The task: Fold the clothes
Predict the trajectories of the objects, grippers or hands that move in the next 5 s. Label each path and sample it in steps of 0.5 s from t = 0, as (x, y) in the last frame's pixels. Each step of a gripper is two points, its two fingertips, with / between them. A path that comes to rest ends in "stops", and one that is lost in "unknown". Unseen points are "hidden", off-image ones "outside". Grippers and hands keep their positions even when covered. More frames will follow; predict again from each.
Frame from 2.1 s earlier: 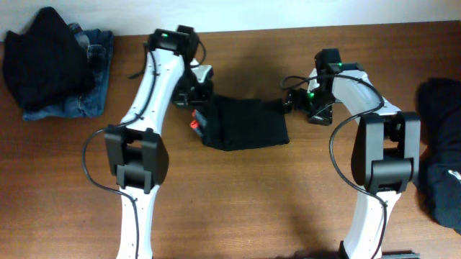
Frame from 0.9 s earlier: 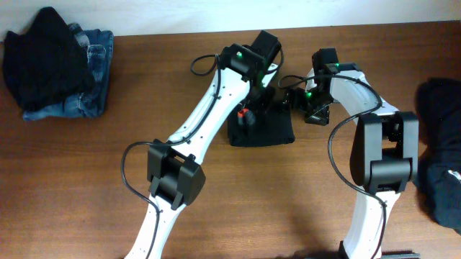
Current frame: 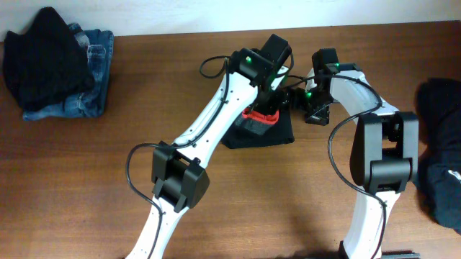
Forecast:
black garment with red waistband: (259, 119) (259, 119) (256, 117) (256, 117) (256, 117) (260, 119) (265, 121) (270, 121) (276, 121) (280, 121) (280, 121)
robot's left gripper: (263, 106)/(269, 109) (252, 103)/(264, 109) (218, 84)/(246, 93) (233, 91)/(259, 100) (241, 105)/(255, 110) (255, 115)/(255, 115) (269, 107)/(269, 107) (290, 113)/(291, 114) (288, 112)/(301, 119) (259, 94)/(274, 101) (181, 74)/(200, 75)
robot's right gripper: (279, 112)/(306, 122) (279, 112)/(306, 122) (281, 112)/(308, 123) (328, 119)/(351, 138) (336, 123)/(359, 142) (336, 123)/(359, 142) (336, 123)/(359, 142) (336, 123)/(359, 142) (335, 124)/(358, 141) (335, 121)/(358, 140) (321, 98)/(346, 114)

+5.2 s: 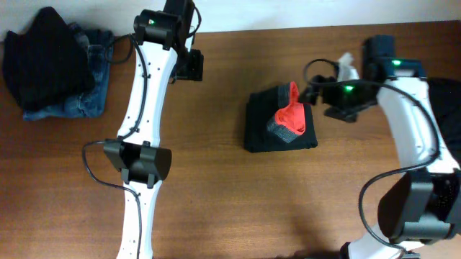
black garment with red waistband: (280, 121) (280, 121) (280, 121) (280, 121) (281, 120) (291, 122) (299, 124) (304, 124) (317, 125) (324, 125) (324, 125)
robot's left gripper: (173, 77)/(198, 78) (175, 107)/(198, 108) stops
robot's right gripper: (295, 99)/(322, 111) (264, 102)/(292, 114) (265, 103)/(292, 115) (275, 110)/(286, 115) (287, 115)/(293, 117) (308, 119)/(308, 119) (317, 119)/(317, 119) (322, 121)/(325, 122) (334, 122)/(344, 123) (340, 126)/(374, 131) (345, 97)/(382, 102)

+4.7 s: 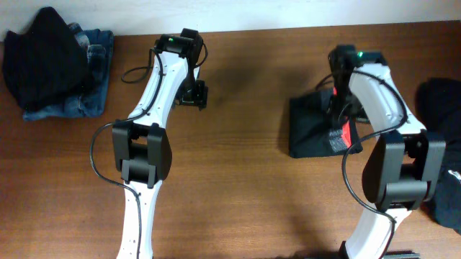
black garment with red waistband: (324, 125) (324, 125) (325, 125) (330, 129) stops
robot's right gripper: (343, 119)/(379, 123) (332, 104)/(350, 106) (317, 133)/(323, 133) (344, 143)/(344, 143) (340, 142)/(341, 143) (342, 140)/(342, 140) (339, 110)/(342, 111) (332, 122)/(333, 122) (345, 105)/(352, 107) (347, 121)/(357, 123) (347, 146)/(357, 150)

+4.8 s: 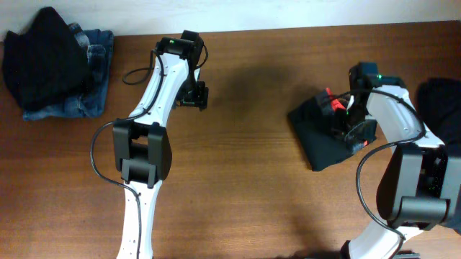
black garment with red waistband: (331, 130) (333, 133) (328, 129) (328, 129) (328, 129) (328, 129) (328, 129) (330, 129) (332, 129) (313, 125) (289, 121)
robot's left gripper: (177, 107)/(201, 109) (178, 107)/(202, 109) (185, 110)/(208, 111) (206, 121)/(228, 119) (265, 132)/(286, 132) (285, 141)/(305, 140) (298, 145)/(324, 144) (305, 145)/(335, 141) (304, 141)/(329, 136) (305, 130)/(306, 130) (267, 127)/(270, 126)
robot's right gripper: (339, 138)/(350, 141) (351, 147)/(361, 151) (342, 137)/(351, 142) (351, 84)/(382, 98) (358, 80)/(391, 96) (397, 83)/(426, 107) stops

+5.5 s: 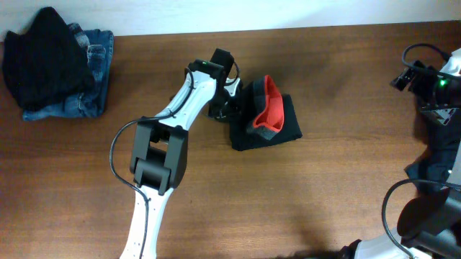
robot's left gripper: (238, 121)/(244, 120) (217, 104)/(243, 106) (195, 106)/(225, 104) (214, 114)/(242, 110) (220, 120)/(246, 114) (220, 123)/(246, 117) (231, 120)/(237, 119) (235, 120)/(235, 119) (232, 120)/(240, 118) (229, 121)/(243, 118) (230, 121)/(244, 118)
robot's right gripper: (391, 83)/(419, 106) (362, 79)/(390, 96) (282, 91)/(305, 96) (263, 107)/(286, 112) (263, 108)/(281, 111) (258, 113)/(274, 117) (263, 117)/(267, 117) (274, 116)/(274, 116) (286, 115)/(286, 115) (292, 114)/(292, 114) (294, 119)/(294, 119)

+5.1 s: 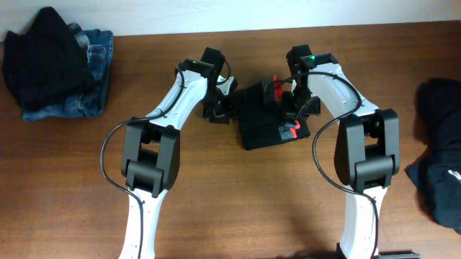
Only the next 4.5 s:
black garment with red waistband: (272, 115) (276, 114) (278, 114) (279, 114) (281, 114) (282, 114) (259, 100) (230, 83) (202, 66) (163, 54)
robot's left gripper: (230, 121)/(244, 118) (226, 122)/(248, 117) (236, 119)/(256, 113) (253, 124)/(267, 114) (264, 126)/(271, 119) (269, 126)/(270, 125) (266, 127)/(268, 126) (240, 96)/(243, 96) (190, 75)/(193, 75) (149, 63)/(153, 63)
robot's right gripper: (295, 118)/(295, 118) (300, 117)/(301, 117) (300, 117)/(301, 117) (300, 117)/(302, 117) (300, 117)/(302, 117) (299, 116)/(309, 117) (294, 115)/(326, 117) (286, 115)/(317, 118) (287, 121)/(317, 123) (283, 122)/(313, 126)

